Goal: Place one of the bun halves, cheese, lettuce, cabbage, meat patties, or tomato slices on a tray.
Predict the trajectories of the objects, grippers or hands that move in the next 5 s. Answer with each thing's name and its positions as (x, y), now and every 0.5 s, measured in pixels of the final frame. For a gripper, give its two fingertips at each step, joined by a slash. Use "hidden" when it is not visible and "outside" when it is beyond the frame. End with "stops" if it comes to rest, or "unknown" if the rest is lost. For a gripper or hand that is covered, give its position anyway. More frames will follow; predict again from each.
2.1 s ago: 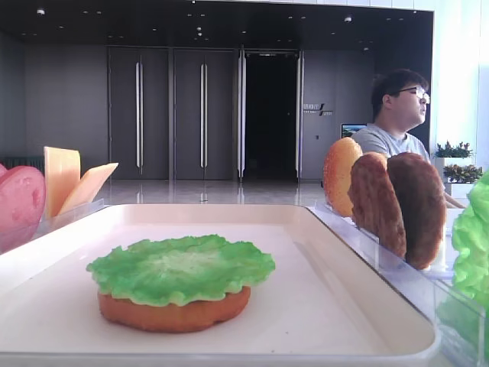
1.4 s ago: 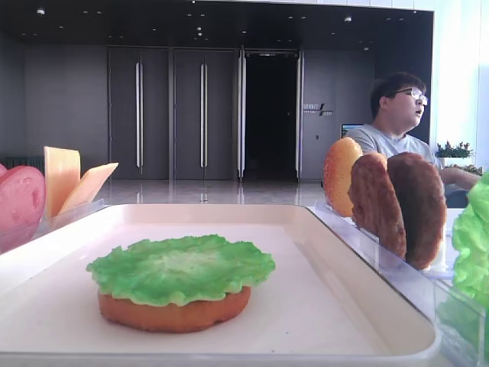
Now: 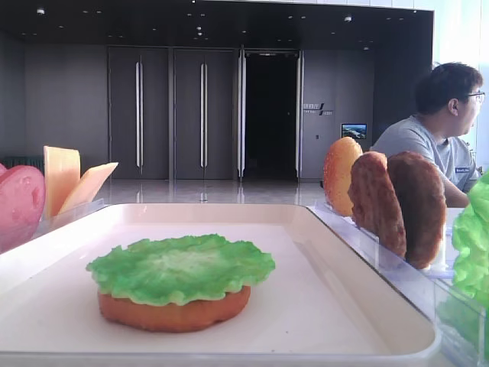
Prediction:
red tomato slice: (16, 209) (16, 209) (16, 209) (16, 209) (16, 209) (16, 209) (16, 209) (15, 208) (17, 186) (24, 142) hidden
robot's left gripper: outside outside outside/(33, 124) (29, 139)/(71, 136) (38, 178)/(79, 176) (38, 208)/(78, 208) (33, 217)/(72, 219) (37, 221)/(44, 221) (40, 193)/(45, 193) (42, 130)/(48, 130) outside

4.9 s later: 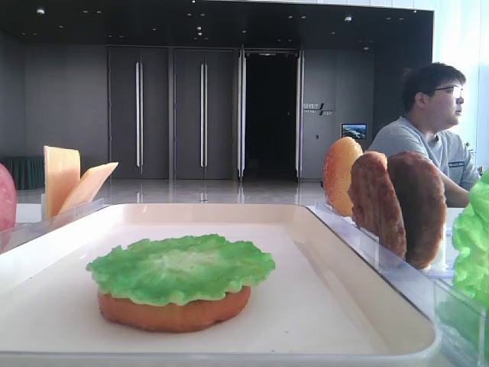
red tomato slice: hidden hidden (164, 65) (165, 78) (168, 124) (170, 171) (170, 190) (167, 195) (164, 202) (160, 210) (160, 211)
robot's left gripper: outside outside (195, 81)/(199, 76) (191, 95)/(194, 89) (200, 175)/(202, 168) (198, 207)/(200, 200) (197, 208)/(200, 201) (195, 213)/(198, 206) (191, 221)/(194, 215) (186, 229)/(193, 217) (186, 229)/(193, 216)

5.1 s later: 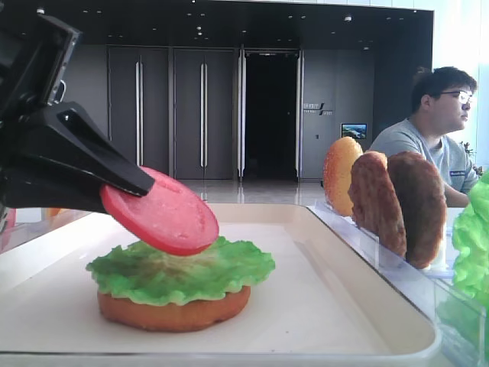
red tomato slice: (160, 211) (171, 223) (182, 236) (177, 246) (172, 254) (170, 258) stops
robot's left gripper: (186, 229)/(193, 216) (211, 219)/(218, 206) (208, 256)/(216, 242) (200, 280)/(231, 222) (171, 272)/(210, 215) (125, 240)/(173, 185) (5, 124)/(56, 95) outside outside stops

